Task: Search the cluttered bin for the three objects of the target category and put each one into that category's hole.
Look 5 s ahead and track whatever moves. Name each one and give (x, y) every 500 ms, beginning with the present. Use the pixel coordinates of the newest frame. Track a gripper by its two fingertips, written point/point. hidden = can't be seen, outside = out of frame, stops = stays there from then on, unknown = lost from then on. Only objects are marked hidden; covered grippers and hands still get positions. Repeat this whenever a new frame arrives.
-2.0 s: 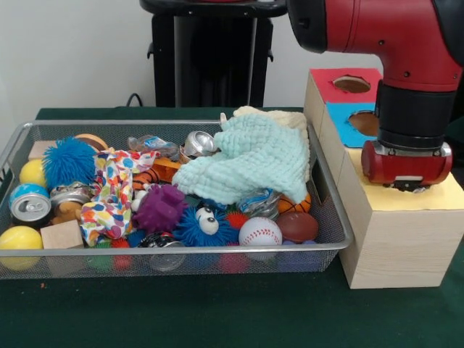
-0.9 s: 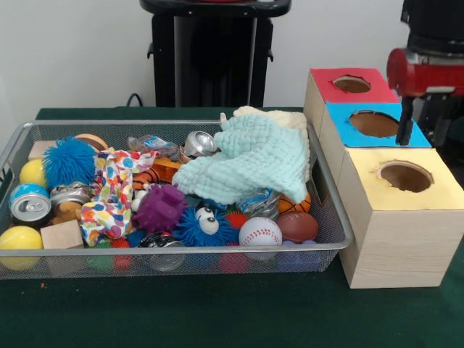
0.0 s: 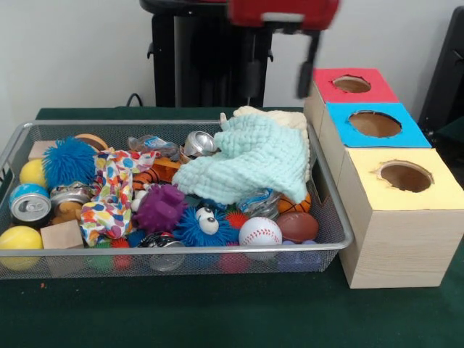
robot gripper: (250, 96)/(302, 98) (122, 123)/(173, 123) (151, 183)/(196, 178) (181, 210)/(220, 202) (155, 194)/(196, 188) (126, 166)/(172, 162) (96, 181)/(142, 176) (85, 204)/(127, 198) (110, 218)/(148, 211) (113, 230)/(150, 220) (115, 235)/(151, 225)

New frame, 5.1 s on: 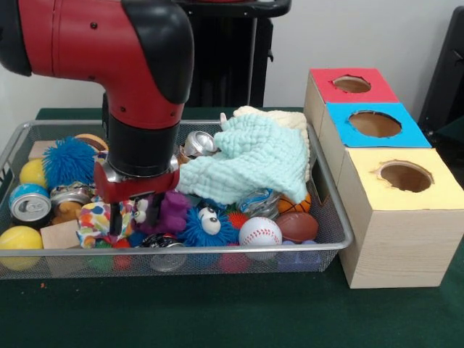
crumpled polka-dot paper: (106, 221) (106, 217) (106, 217) (106, 217) (106, 217) (106, 217) (108, 218) (113, 220) (117, 220) (118, 207) (151, 111)
purple knobby ball toy: (162, 212) (160, 208) (159, 208) (158, 208) (158, 208) (158, 208) (159, 208) (160, 207) (159, 209) (167, 207) (153, 207)
robot gripper: (115, 235)/(152, 225) (131, 223)/(142, 221) (123, 213)/(134, 211) (100, 192)/(125, 190) (63, 172)/(109, 170) (50, 183)/(96, 180) (75, 214)/(115, 208) (104, 228)/(137, 220) (122, 225)/(133, 222) (133, 210)/(144, 207) (175, 111)/(186, 109)

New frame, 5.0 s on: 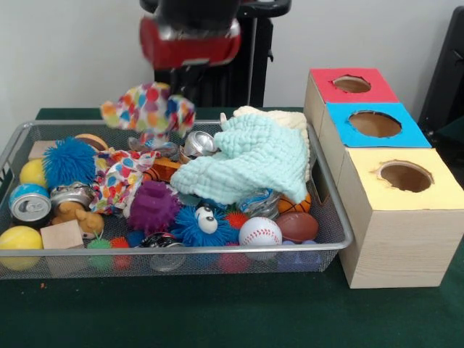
crumpled polka-dot paper: (151, 111) (257, 51) (372, 50) (422, 87) (405, 127) (386, 149) (392, 167) hidden hidden (398, 168) (400, 162)
robot gripper: (175, 111)/(186, 109) (286, 47)/(297, 47) (399, 44)/(410, 45) (452, 84)/(461, 85) (429, 130)/(441, 130) (407, 162)/(419, 161) (406, 200)/(417, 199) (399, 218)/(412, 217) (392, 212)/(411, 212) (382, 181)/(413, 182) (354, 142)/(397, 140)

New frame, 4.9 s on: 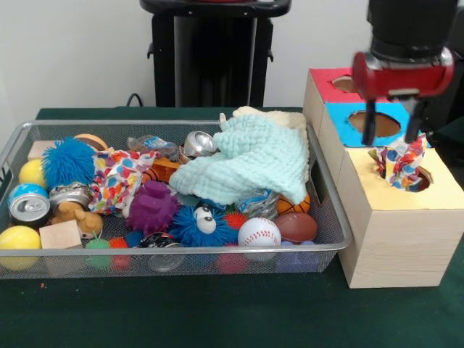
robot gripper: (368, 144)/(410, 142) (235, 125)/(284, 128) (121, 155)/(166, 157) (118, 192)/(159, 190) (134, 185)/(172, 182) (126, 178)/(162, 175) (100, 176)/(135, 173) (117, 181)/(128, 180) (122, 182)/(132, 181) (121, 143)/(131, 143) (135, 84)/(152, 84)

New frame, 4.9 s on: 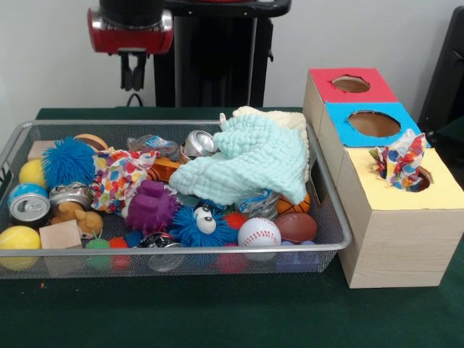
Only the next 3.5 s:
robot gripper: (127, 90)/(138, 90) (155, 70)/(186, 70) (133, 115)/(175, 115) (133, 152)/(173, 148) (151, 172)/(186, 166) (147, 174)/(181, 168) (134, 171)/(169, 166) (122, 177)/(156, 172)

